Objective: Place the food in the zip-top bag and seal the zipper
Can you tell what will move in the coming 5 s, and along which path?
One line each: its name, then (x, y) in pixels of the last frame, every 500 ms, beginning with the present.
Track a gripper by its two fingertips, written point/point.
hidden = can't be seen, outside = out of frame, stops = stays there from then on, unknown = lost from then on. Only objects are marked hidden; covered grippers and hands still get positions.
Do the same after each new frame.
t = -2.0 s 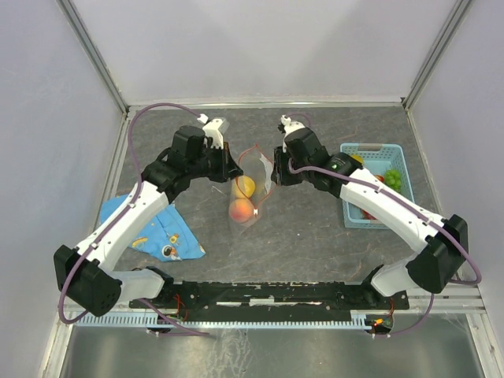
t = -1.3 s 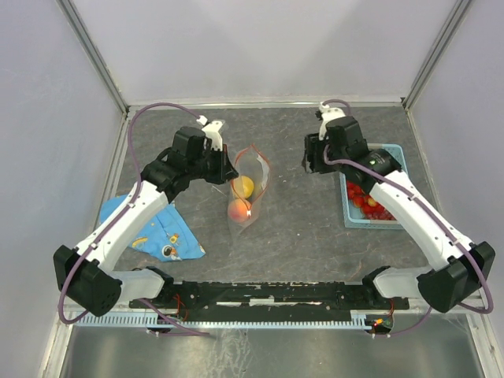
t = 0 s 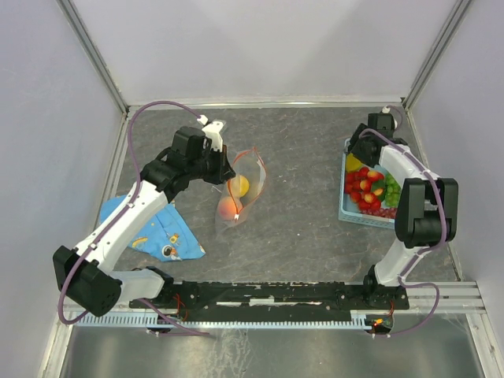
yellow starfruit: (355, 161) (356, 161) (353, 163) (352, 163) (355, 162) (360, 160) (343, 157) (299, 157) (269, 165) (247, 176) (242, 187)
robot's right gripper: (347, 152)/(362, 160) (354, 151)/(369, 160) (345, 159)/(361, 170) (345, 157)/(357, 166) (350, 152)/(363, 160) (355, 148)/(369, 156) (336, 143)/(350, 148) (290, 146)/(303, 148) (248, 158)/(262, 157) (234, 171)/(248, 170) (234, 184)/(251, 181)

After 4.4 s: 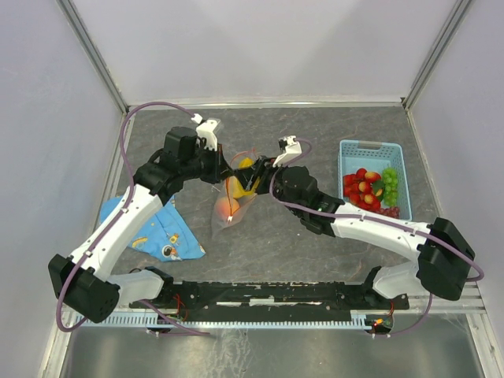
clear zip-top bag with orange zipper: (235, 191) (237, 192) (239, 193) (242, 192) (247, 187) (249, 185) (246, 186) (243, 185) (240, 182) (236, 185) (235, 186)
peach: (227, 208) (224, 207) (221, 206) (224, 204) (234, 203) (235, 203) (232, 204) (228, 202) (221, 194) stops
yellow lemon: (236, 186) (237, 186) (239, 187) (242, 186) (249, 182) (248, 181) (246, 183) (244, 183) (239, 176) stops
yellow starfruit: (247, 175) (243, 185) (238, 196) (238, 202) (245, 200) (250, 200) (249, 202) (246, 202) (239, 195) stops
robot's right gripper: (235, 171)/(249, 169) (233, 182)/(249, 179) (253, 175)/(270, 170) (258, 175)/(262, 174) (257, 160)/(257, 160) (268, 162)/(271, 161) (267, 171)/(281, 165) (309, 174)/(329, 170) (348, 187)/(370, 192) (363, 185)/(384, 197) (354, 182)/(372, 195)

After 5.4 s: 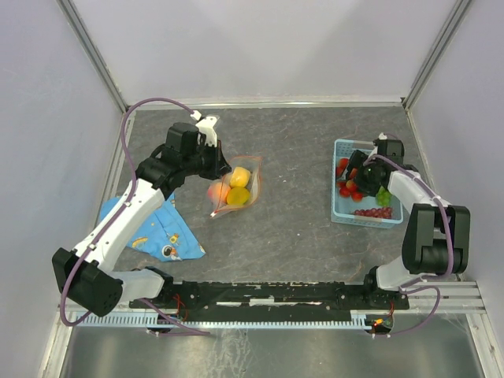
robot's right gripper: (337, 179)/(354, 189) (354, 172)/(374, 182) (364, 170)/(383, 181) (374, 179)/(388, 186) (375, 182)/(388, 187) (377, 185)/(384, 188) (386, 177)/(391, 180) (381, 184)/(386, 187) (378, 185)/(390, 191) (381, 177)/(394, 184) (377, 178)/(390, 183)

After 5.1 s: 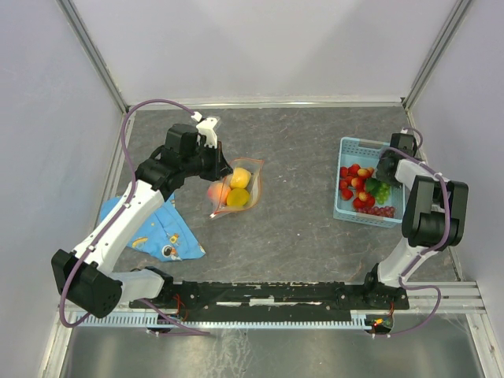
peach: (218, 192) (218, 192) (218, 192) (218, 193) (218, 193) (219, 193) (219, 193) (218, 197) (217, 203) (215, 209) (215, 209)
yellow lemon: (240, 178) (240, 178) (240, 178) (240, 179) (241, 179) (241, 180) (241, 180) (235, 182) (228, 185) (220, 188) (220, 188)
bunch of green grapes: (382, 189) (386, 178) (391, 166) (375, 150) (325, 148) (267, 151) (234, 182) (233, 186) (233, 189) (234, 192) (235, 193)
robot's right gripper: (379, 178)/(390, 183) (387, 172)/(393, 174) (394, 165)/(397, 166) (383, 152)/(385, 152) (330, 142)/(332, 141) (274, 152)/(275, 151) (240, 180)/(240, 179) (247, 185)/(247, 184) (246, 177)/(247, 175) (237, 174)/(243, 166) (245, 166)/(255, 157)

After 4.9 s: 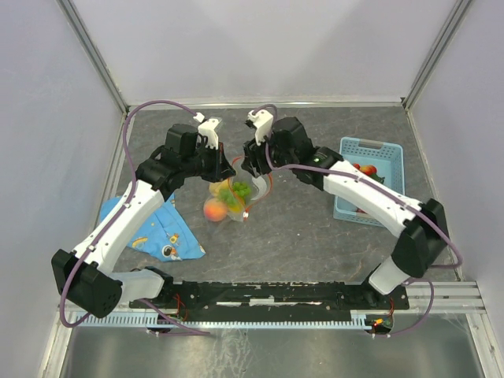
bunch of red grapes: (376, 211) (376, 211) (376, 211) (374, 210) (369, 207) (362, 203) (361, 205) (359, 204) (355, 201) (352, 195) (350, 184)
bunch of red lychees with leaves: (360, 184) (360, 184) (360, 184) (359, 183) (358, 180) (356, 176) (355, 175) (355, 175) (356, 172) stops
robot's right gripper: (242, 166)/(252, 158) (291, 171)/(308, 163) (337, 187)/(361, 187) (362, 202)/(384, 212) (357, 202)/(376, 213) (349, 195)/(365, 204) (349, 197)/(366, 206) (346, 202)/(363, 211) (350, 202)/(359, 207) (357, 192)/(357, 192) (358, 183)/(358, 183)

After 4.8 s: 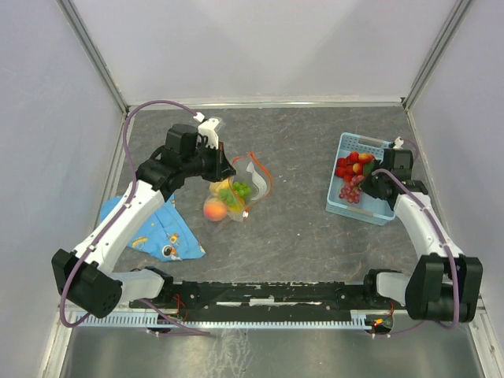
clear zip-top bag with orange zipper: (239, 189) (239, 189) (239, 189) (236, 190) (234, 191) (232, 193) (233, 194) (235, 194) (239, 193) (252, 191) (260, 189)
peach: (215, 209) (215, 209) (215, 209) (214, 208) (213, 207) (212, 201) (211, 198) (211, 198) (217, 200) (234, 204) (247, 206)
yellow lemon: (220, 188) (220, 188) (220, 188) (221, 187) (221, 187) (228, 183) (231, 182) (233, 181) (238, 180) (253, 179) (264, 179)
yellow starfruit: (234, 202) (234, 202) (234, 202) (233, 202) (232, 202) (231, 203) (231, 203) (231, 204) (235, 203) (249, 202) (258, 201)
bunch of green grapes: (235, 193) (235, 193) (235, 193) (233, 193) (232, 193) hidden hidden (235, 194) (239, 193) (251, 191) (259, 189)
bunch of red grapes: (352, 189) (344, 172) (309, 159) (275, 173) (241, 188) (236, 196) (238, 199) (243, 199) (249, 197) (259, 192) (265, 188)
robot's right gripper: (358, 186)/(358, 186) (349, 168)/(349, 168) (311, 156)/(311, 156) (264, 167)/(264, 167) (240, 185)/(240, 185) (229, 201)/(229, 201) (227, 204)/(234, 200) (254, 188)/(267, 179) (265, 187)/(265, 187) (266, 163)/(266, 163) (276, 168)/(276, 168)

